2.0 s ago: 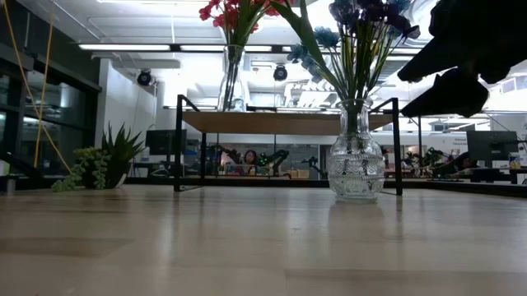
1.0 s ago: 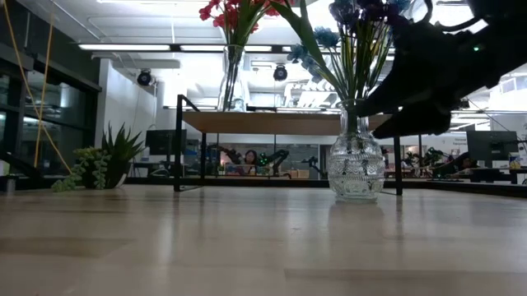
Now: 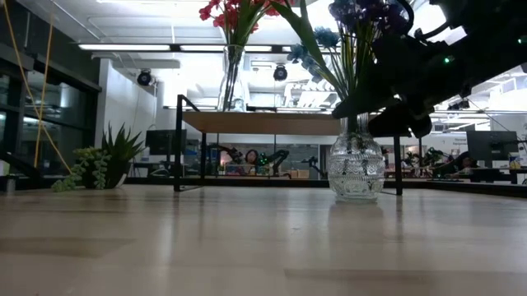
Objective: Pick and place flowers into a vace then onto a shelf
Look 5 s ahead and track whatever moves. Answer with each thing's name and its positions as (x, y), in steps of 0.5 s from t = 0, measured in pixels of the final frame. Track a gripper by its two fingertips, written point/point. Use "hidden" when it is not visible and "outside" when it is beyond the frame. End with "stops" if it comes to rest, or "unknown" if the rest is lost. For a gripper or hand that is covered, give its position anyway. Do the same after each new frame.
round textured glass vase: (356, 155) (356, 155) (356, 155) (355, 155) (350, 147) (342, 110) (355, 63) (382, 42) (385, 31) (386, 7) (390, 1)
blue and purple flower bouquet: (348, 51) (348, 52) (348, 55) (347, 60) (348, 55) (346, 27) (351, 0) (368, 0) hidden hidden hidden
robot's right gripper: (333, 117)/(352, 136) (334, 118)/(352, 133) (337, 120)/(349, 131) (339, 122)/(348, 130) (338, 118)/(346, 126) (322, 65)/(329, 77) (331, 25)/(337, 34) (366, 4)/(371, 19) outside/(372, 8) outside outside

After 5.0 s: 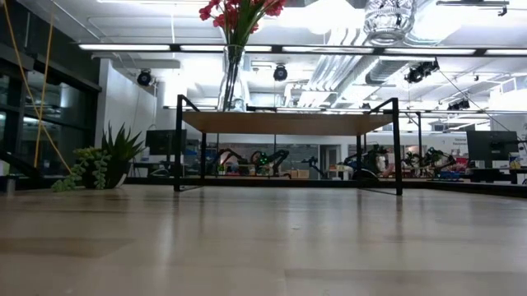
round textured glass vase: (390, 1) (383, 12) (377, 22) (370, 32) (357, 47) (347, 61) (343, 73) (339, 84) (337, 87) stops
blue and purple flower bouquet: hidden hidden hidden (366, 0) (354, 0) (344, 2) (340, 12) (336, 24) (335, 30) stops
robot's right gripper: outside outside outside/(373, 0) (362, 4)/(372, 9) (346, 21)/(357, 24) (337, 38)/(349, 41) (334, 54)/(344, 57) (331, 64)/(341, 68) (326, 73)/(337, 76) (327, 74)/(338, 77) (327, 76)/(340, 79)

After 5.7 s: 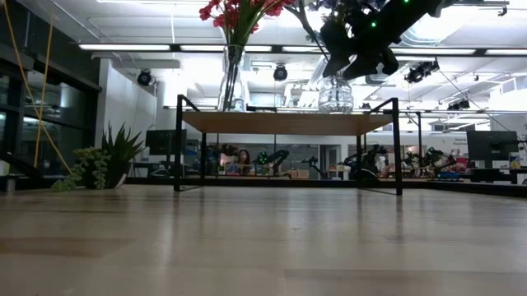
robot's right gripper: (324, 76)/(338, 80) (322, 75)/(339, 80) (319, 75)/(338, 81) (318, 75)/(336, 81) (323, 71)/(341, 77) (340, 62)/(358, 69) (350, 42)/(364, 57) (364, 10)/(373, 33) outside/(395, 8) outside/(420, 4) outside/(431, 0)

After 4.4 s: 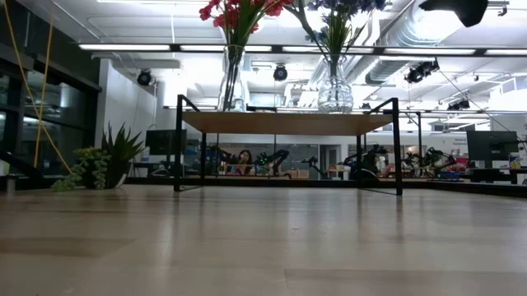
robot's left gripper: outside outside (153, 6)/outside outside outside outside (125, 8)/outside (123, 9)/outside (128, 22)/outside (130, 34)/outside (126, 35)/(66, 0)
robot's right gripper: outside/(417, 8) outside/(431, 2) outside/(429, 30) outside/(440, 24) (457, 3)/(442, 34) outside/(440, 25) outside/(437, 29) outside/(440, 41) (461, 20)/(425, 53) stops

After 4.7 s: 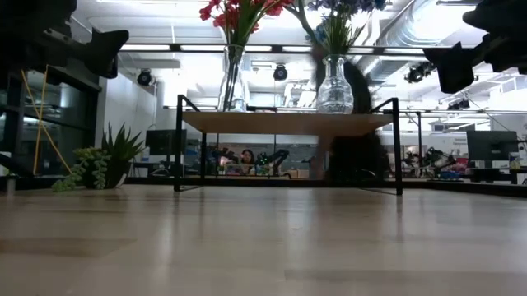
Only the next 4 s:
robot's left gripper: (127, 33)/outside (126, 37)/(65, 2) (125, 66)/(69, 28) (123, 78)/(67, 42) stops

